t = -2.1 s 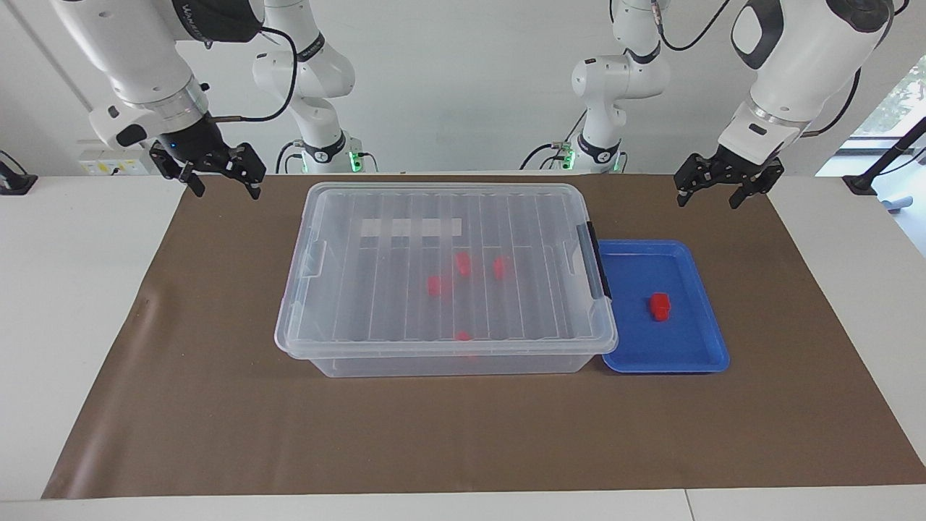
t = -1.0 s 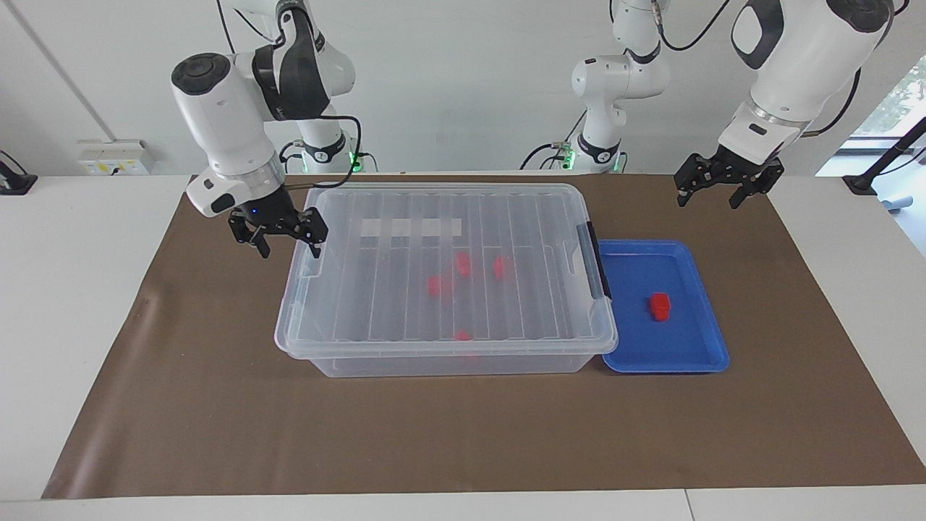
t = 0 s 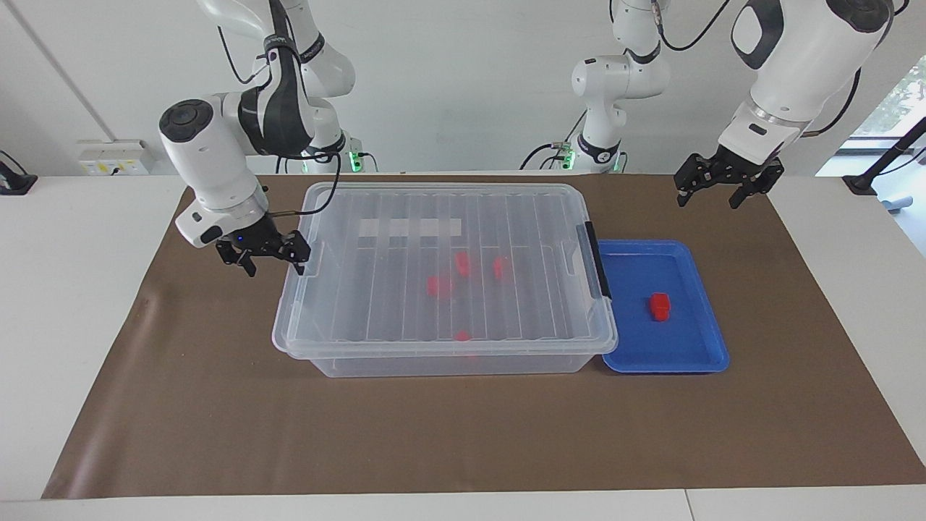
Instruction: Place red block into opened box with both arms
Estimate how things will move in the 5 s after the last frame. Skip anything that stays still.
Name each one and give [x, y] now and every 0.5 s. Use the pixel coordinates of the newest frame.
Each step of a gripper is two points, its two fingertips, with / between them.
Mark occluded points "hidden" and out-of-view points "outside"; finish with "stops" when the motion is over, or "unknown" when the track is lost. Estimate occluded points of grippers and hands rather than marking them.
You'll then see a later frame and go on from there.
clear plastic lid: [444, 265] [411, 263] [379, 262] [352, 262] [326, 262] [315, 262] stops
red block: [660, 307] [660, 307] [660, 307] [660, 307] [660, 307] [660, 307] [660, 307] [660, 307] [661, 303] [660, 283] [615, 266]
robot's left gripper: [686, 201]/[735, 203] [686, 201]/[735, 203] [686, 201]/[735, 203] [685, 202]/[733, 203] [678, 233]/[725, 234] [670, 274]/[712, 274] [653, 303]/[692, 303] [645, 309]/[681, 309] [653, 309]/[667, 309] [654, 283]/[670, 284] [610, 259]/[627, 259]
robot's right gripper: [254, 273]/[299, 272] [222, 275]/[268, 271] [192, 273]/[239, 269] [163, 270]/[211, 265] [133, 266]/[183, 260] [123, 264]/[173, 258] [114, 262]/[165, 256] [143, 248]/[198, 240] [215, 213]/[269, 210] [231, 208]/[284, 206] [231, 208]/[284, 206]

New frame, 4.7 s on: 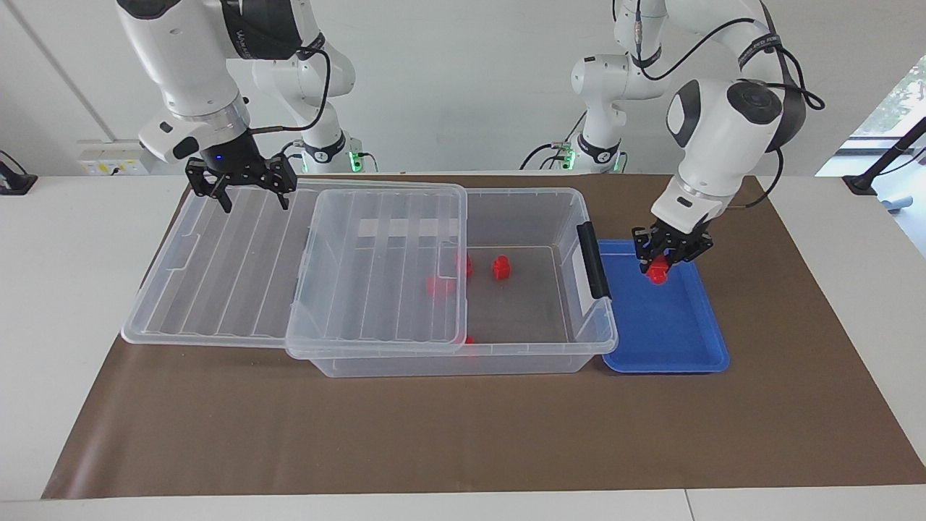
clear plastic lid: [308, 260] [308, 260] [308, 260] [308, 260] [308, 260] [308, 260] [312, 260] [339, 262] [381, 263] [422, 263] [437, 264]
red block: [657, 269] [584, 263] [549, 290] [533, 318] [527, 327] stops
robot's left gripper: [647, 270]/[664, 271] [574, 258]/[590, 258] [532, 297]/[547, 296] [521, 325]/[535, 324] [514, 330]/[541, 328] [522, 301]/[563, 296] [566, 273]/[609, 267] [629, 257]/[675, 256] [667, 252]/[713, 251] [684, 217]/[734, 219] [683, 207]/[733, 211]
robot's right gripper: [231, 208]/[284, 206] [230, 208]/[283, 206] [224, 209]/[277, 207] [206, 209]/[259, 208] [164, 224]/[183, 222] [129, 250]/[130, 250] [145, 265]/[145, 265] [177, 272]/[177, 272] [221, 278]/[222, 278] [263, 278]/[263, 278] [277, 276]/[278, 276]

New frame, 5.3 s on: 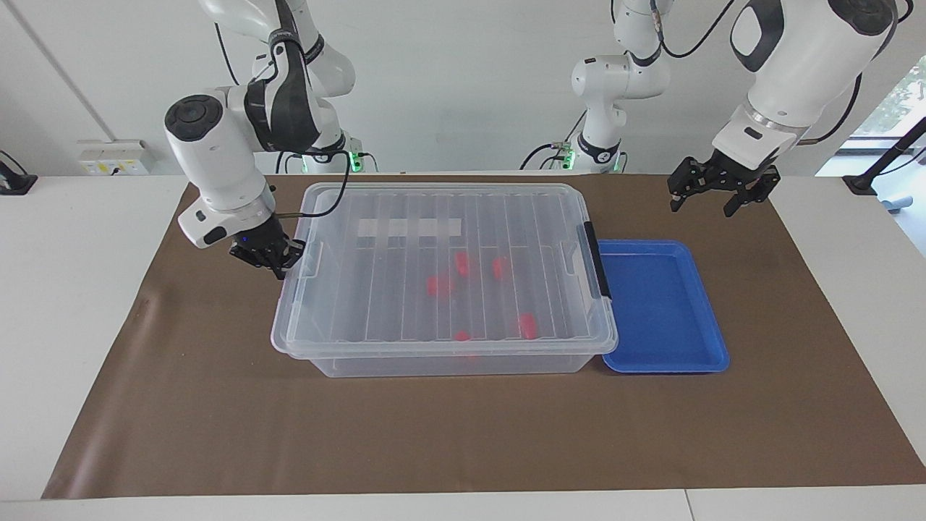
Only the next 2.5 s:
robot's right gripper: [283, 276]/[283, 276] [283, 276]/[283, 276] [264, 246]/[267, 246] [219, 196]/[254, 199] [175, 191]/[224, 196] [186, 192]/[236, 196]

